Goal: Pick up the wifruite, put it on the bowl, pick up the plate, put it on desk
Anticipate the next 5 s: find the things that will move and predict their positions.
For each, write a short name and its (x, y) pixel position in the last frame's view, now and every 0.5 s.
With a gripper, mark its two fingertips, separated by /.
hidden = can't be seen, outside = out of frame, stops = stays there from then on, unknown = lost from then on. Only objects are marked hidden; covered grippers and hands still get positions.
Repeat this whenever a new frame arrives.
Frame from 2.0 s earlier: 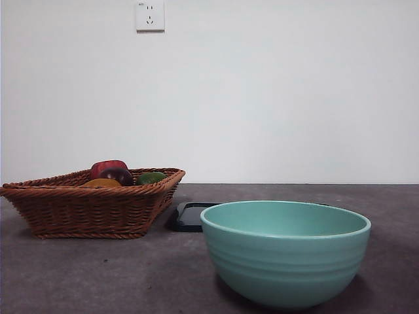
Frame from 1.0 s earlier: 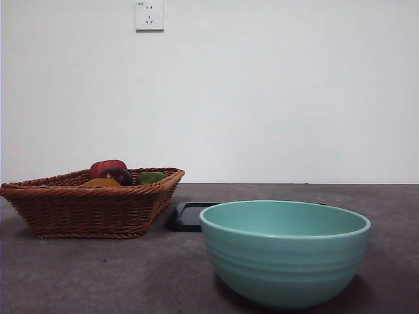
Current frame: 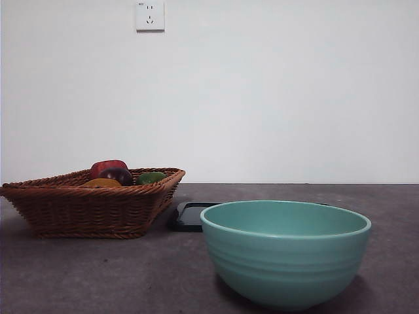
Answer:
orange-brown kiwi fruit: (101, 193) (101, 193) (101, 193) (101, 193) (101, 193) (101, 193) (101, 193) (101, 193) (101, 193) (98, 183) (93, 117)
left black gripper: outside outside outside outside outside (0, 44)/(5, 27) (32, 97)/(73, 84) (65, 170)/(124, 165) (76, 198)/(124, 196) (79, 188)/(113, 188) (72, 118)/(115, 117)

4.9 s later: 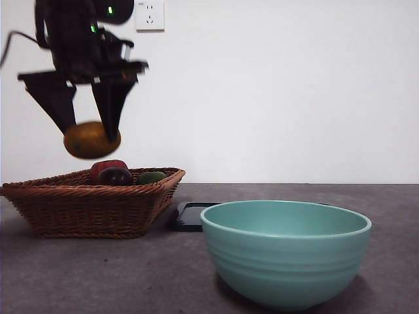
orange-brown kiwi fruit: (92, 140) (96, 29) (200, 70) (269, 165) (286, 234) (286, 253) stops
left black gripper: (75, 142)/(113, 141) (66, 28)/(122, 26) (167, 76)/(234, 65) (236, 171)/(308, 170) (254, 238)/(326, 244) (251, 254)/(334, 261) (228, 144)/(326, 129) outside outside outside outside

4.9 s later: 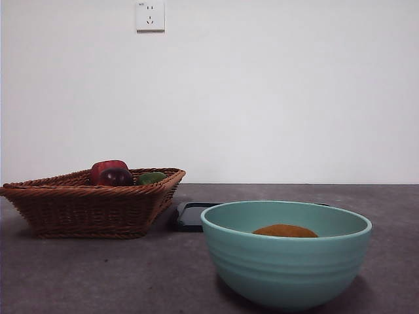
teal ribbed bowl: (285, 253) (285, 253) (285, 253) (287, 253) (263, 209) (254, 182) (252, 194) (252, 198) stops
right black gripper: outside outside (323, 221)/(408, 232) (323, 240)/(350, 241) (309, 197)/(318, 197) (291, 173)/(297, 174) (282, 189)/(293, 192) (273, 113)/(321, 117) outside outside outside

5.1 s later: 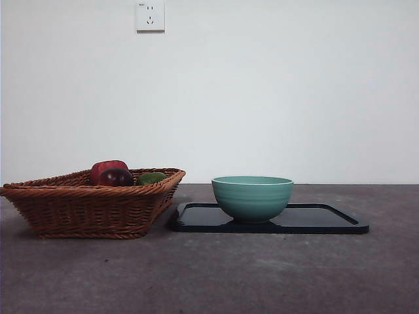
orange-brown kiwi fruit: hidden hidden hidden hidden hidden hidden hidden hidden (256, 167) (235, 133) (156, 52)
left black gripper: outside outside outside (187, 83)/(263, 56) (220, 118)/(282, 108) (235, 164)/(287, 166) (235, 185)/(283, 186) (239, 197)/(274, 199) (244, 179)/(273, 181) (223, 130)/(255, 133) (142, 46)/(180, 48)

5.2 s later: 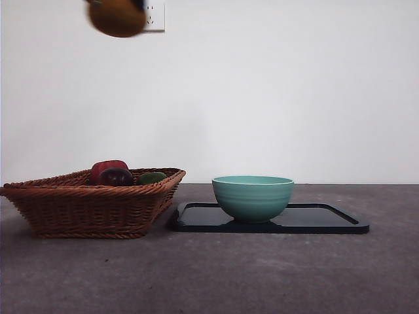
orange-brown kiwi fruit: (117, 17) (84, 80) (105, 166) (114, 197) (118, 195) stops
left black gripper: (101, 9)/(142, 10) (65, 76)/(110, 78) (89, 165)/(129, 166) (94, 196)/(137, 197) (67, 155)/(122, 155) (0, 3)/(52, 3) outside outside outside outside outside
right black gripper: outside outside outside outside outside outside outside outside outside (270, 112)/(338, 128) (258, 155)/(316, 165)

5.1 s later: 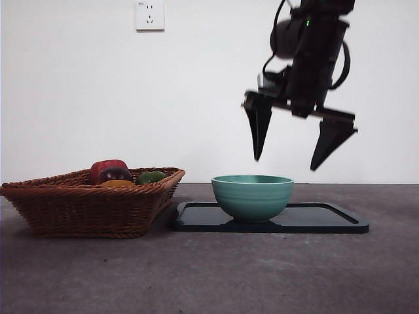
teal ribbed bowl: (252, 198) (252, 198) (253, 174) (266, 130) (274, 241) (276, 250) stops
right black gripper: (257, 161)/(312, 170) (271, 191)/(294, 195) (284, 166)/(290, 167) (305, 119)/(312, 119) (313, 221)/(325, 218) (308, 174)/(344, 183) (301, 108)/(367, 131) outside outside outside outside

